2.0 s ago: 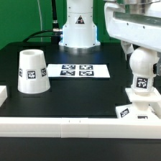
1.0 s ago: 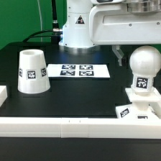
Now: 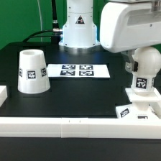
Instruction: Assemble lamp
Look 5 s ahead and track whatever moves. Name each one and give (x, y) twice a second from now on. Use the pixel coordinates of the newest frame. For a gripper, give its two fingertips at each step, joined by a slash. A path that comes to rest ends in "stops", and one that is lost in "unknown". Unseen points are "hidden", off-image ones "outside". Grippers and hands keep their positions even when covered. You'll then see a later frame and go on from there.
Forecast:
gripper: (135, 70)/outside (139, 73)/(156, 63) (147, 75)/(147, 64) (153, 76)/(137, 65) (152, 75)/(135, 66) (150, 75)/(135, 66) (140, 75)/(141, 66) (137, 75)/(146, 67) (129, 74)/(153, 69) (130, 72)/(159, 70) (129, 70)/(160, 72)

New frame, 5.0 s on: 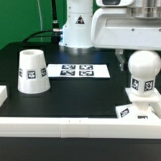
gripper: (129, 70)/(160, 72) (133, 69)/(159, 75) (137, 69)/(159, 76) (131, 69)/outside (128, 71)/outside (130, 73)/outside (133, 75)/(155, 66) (135, 76)/(148, 66) (144, 77)/(143, 65) (153, 77)/(138, 65) (153, 77)/(134, 66)

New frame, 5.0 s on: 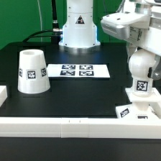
gripper: (153, 77)/(134, 66) (149, 76)/(135, 66) (138, 76)/(142, 66) (135, 75)/(148, 67) (132, 73)/(155, 68) (130, 71)/(160, 70) (130, 70)/(160, 72) (133, 68)/(159, 73) (139, 67)/(157, 75) (138, 67)/(160, 76) (137, 68)/outside

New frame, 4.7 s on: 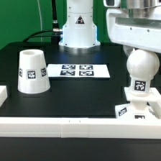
gripper: (136, 67)/outside (135, 68)/outside (131, 70)/outside (97, 59)/(127, 54) (95, 59)/(125, 55) (60, 46)/(87, 41) (55, 45)/(83, 41) (39, 45)/(65, 39) (31, 54)/(57, 49) (34, 59)/(55, 55) (43, 57)/(46, 57)

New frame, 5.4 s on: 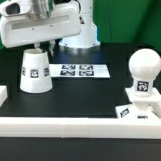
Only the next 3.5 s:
white conical lampshade: (36, 72) (62, 65) (71, 52) (73, 50) (110, 32) (137, 28) (143, 45) (140, 61)
gripper: (45, 57)/(47, 57) (72, 48)/(73, 47) (86, 29)/(89, 29) (86, 29)/(88, 28) (118, 0)/outside outside outside (157, 44)/(159, 44)

